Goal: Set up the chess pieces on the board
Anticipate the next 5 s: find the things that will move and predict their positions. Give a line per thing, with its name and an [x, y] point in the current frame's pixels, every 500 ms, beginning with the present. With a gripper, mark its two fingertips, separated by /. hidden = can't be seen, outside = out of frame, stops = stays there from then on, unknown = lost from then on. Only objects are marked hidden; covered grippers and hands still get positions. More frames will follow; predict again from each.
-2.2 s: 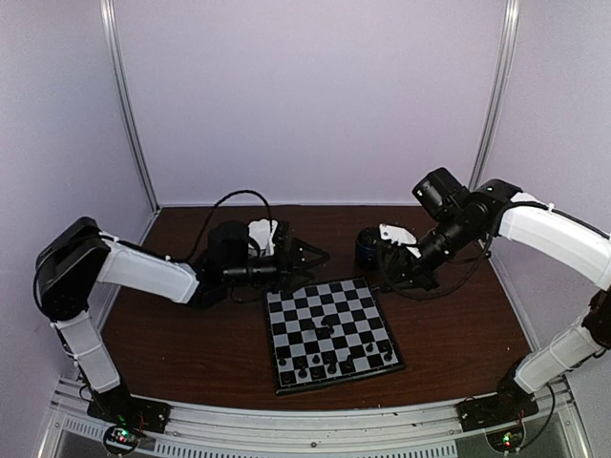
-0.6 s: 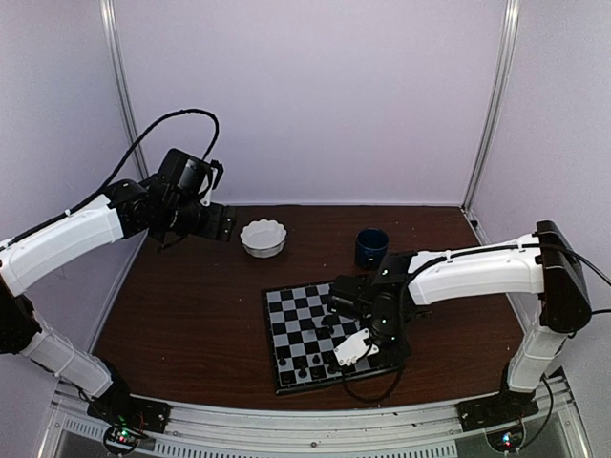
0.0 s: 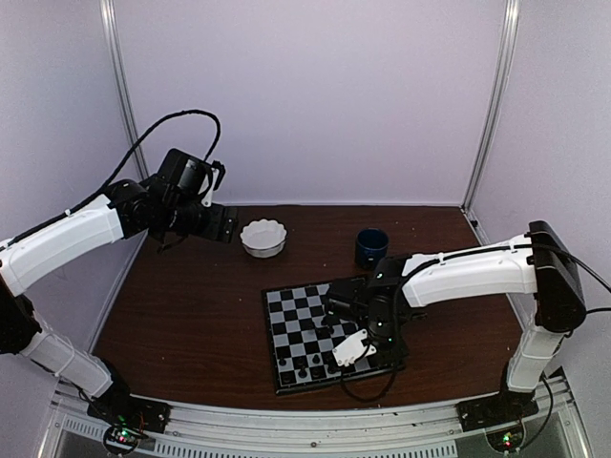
black chess piece: [327, 322] [327, 322] [327, 322] [327, 322] [327, 322] [327, 322] [327, 322] hidden hidden [357, 349] [356, 350]
left gripper: [236, 223]/[230, 242] [236, 223]/[230, 242] [245, 235]/[236, 251] [276, 282]/[264, 290] [273, 276]/[258, 283] [244, 252]/[230, 260] [246, 249]/[232, 255] stops
right gripper: [370, 365]/[380, 365] [369, 364]/[379, 364] [379, 350]/[388, 350] [385, 324]/[395, 327] [358, 316]/[368, 319] [324, 326]/[334, 328] [328, 328]/[338, 330] [344, 336]/[354, 337] [356, 343]/[365, 344] [354, 348]/[363, 349] [353, 350]/[362, 351]

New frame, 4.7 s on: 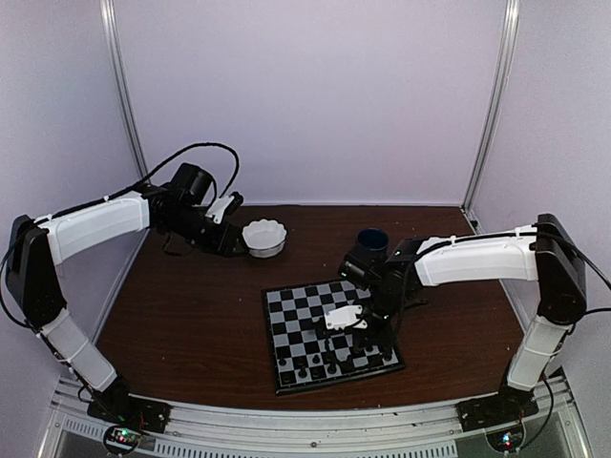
black chess piece: [357, 349] [356, 351] [350, 360] stops
black chess pawn: [326, 330] [326, 330] [326, 330] [326, 330] [326, 330] [326, 330] [329, 335] [336, 343] [342, 350] stops
right gripper: [353, 349]/[363, 350] [352, 350]/[362, 351] [342, 323]/[352, 325] [324, 321]/[334, 323] [320, 323]/[330, 325] [319, 324]/[328, 326] [324, 330]/[333, 332] [332, 340]/[341, 342] [339, 349]/[348, 350] [339, 348]/[349, 350] [342, 334]/[352, 336]

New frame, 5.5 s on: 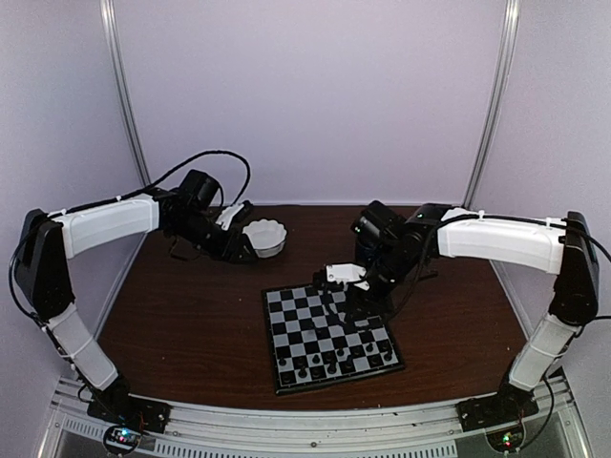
black chess piece: [318, 331] [318, 331] [318, 331] [318, 331] [318, 331] [318, 331] [324, 341] [331, 354] stops
left gripper: [257, 259]/[244, 263] [279, 294]/[267, 297] [295, 317]/[285, 320] [316, 328]/[305, 329] [316, 331]/[306, 331] [313, 333]/[303, 333] [311, 321]/[301, 322] [314, 302]/[302, 303] [322, 308]/[310, 311] [324, 329]/[314, 334] [328, 339]/[319, 342]
right gripper: [346, 320]/[356, 322] [359, 315]/[369, 318] [390, 278]/[399, 282] [408, 255]/[417, 260] [407, 256]/[416, 260] [406, 256]/[416, 260] [405, 257]/[415, 261] [402, 260]/[412, 263] [400, 263]/[409, 267] stops

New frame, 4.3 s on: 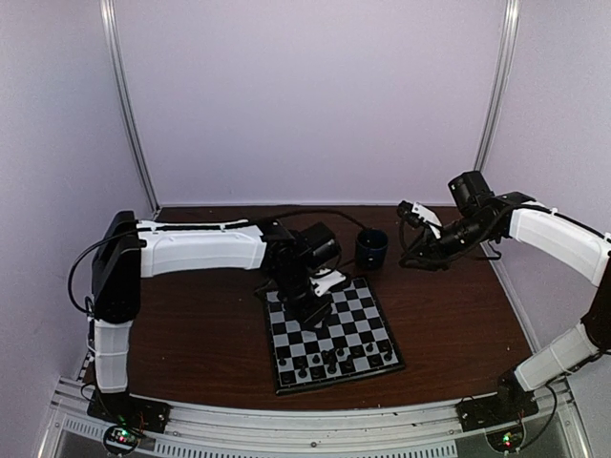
left gripper: [322, 325]/[311, 330] [326, 335]/[317, 339] [331, 344]/[323, 347] [332, 346]/[324, 349] [334, 346]/[325, 349] [335, 346]/[326, 349] [336, 345]/[326, 349] [335, 345]/[325, 349] [334, 344]/[322, 348] [331, 344]/[317, 348] [330, 343]/[316, 348]

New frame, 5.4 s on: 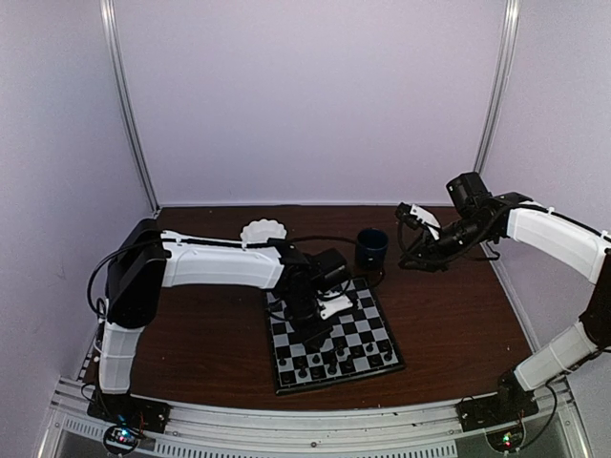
left gripper: [326, 342]/[313, 347] [331, 342]/[316, 347] [336, 343]/[319, 348] [338, 342]/[323, 347] [341, 341]/[326, 347] [334, 338]/[319, 344] [307, 327]/[292, 336] [283, 314]/[270, 328] [280, 307]/[266, 324] stops
right gripper: [399, 264]/[409, 268] [397, 268]/[407, 271] [396, 270]/[406, 274] [396, 271]/[405, 275] [395, 272]/[405, 276] [389, 283]/[398, 287] [367, 308]/[377, 310] [343, 333]/[354, 334] [340, 338]/[351, 339] stops

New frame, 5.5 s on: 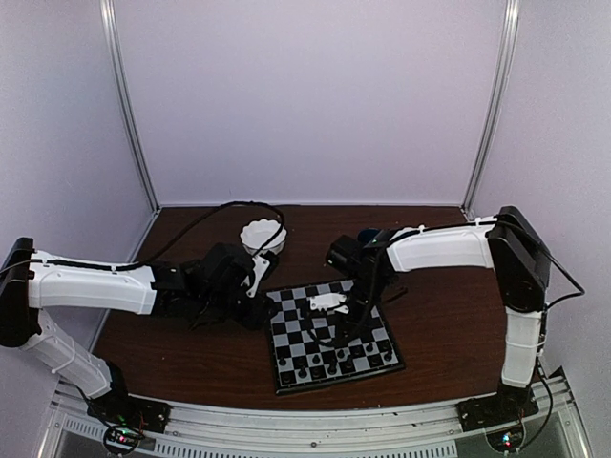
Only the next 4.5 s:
black chess piece: [336, 341] [336, 326] [337, 311] [337, 296] [334, 292] [333, 290] [334, 291] hidden hidden hidden
left gripper: [278, 309]/[263, 327] [291, 303]/[277, 320] [304, 297]/[292, 312] [317, 290]/[307, 305] [329, 288]/[323, 300] [335, 287]/[331, 298] [338, 286]/[333, 298] [345, 298]/[337, 308] [355, 320]/[343, 328] [365, 342]/[349, 348]
right gripper: [335, 342]/[346, 343] [336, 325]/[344, 328] [337, 309]/[343, 314] [338, 293]/[342, 299] [335, 288]/[338, 295] [334, 287]/[338, 293] [336, 287]/[341, 294] [352, 280]/[357, 286] [380, 267]/[385, 273] [407, 253]/[413, 259]

